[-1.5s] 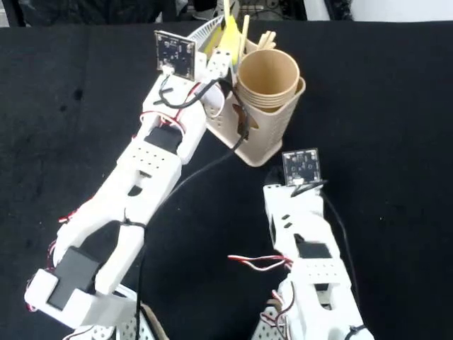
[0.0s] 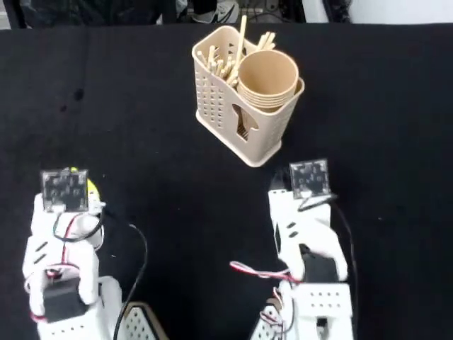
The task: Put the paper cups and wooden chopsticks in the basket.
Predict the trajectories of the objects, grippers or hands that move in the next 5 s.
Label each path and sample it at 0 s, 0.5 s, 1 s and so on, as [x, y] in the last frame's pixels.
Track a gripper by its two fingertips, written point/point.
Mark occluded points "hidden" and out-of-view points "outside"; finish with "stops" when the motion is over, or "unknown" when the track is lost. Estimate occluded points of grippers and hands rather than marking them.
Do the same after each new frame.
left gripper: [71, 172]/[75, 170] [86, 197]/[90, 197] [83, 210]/[87, 210] [94, 209]/[98, 209] [99, 210]/[103, 210] stops
right gripper: [278, 168]/[285, 166] [280, 196]/[286, 195] [280, 219]/[286, 217] stops

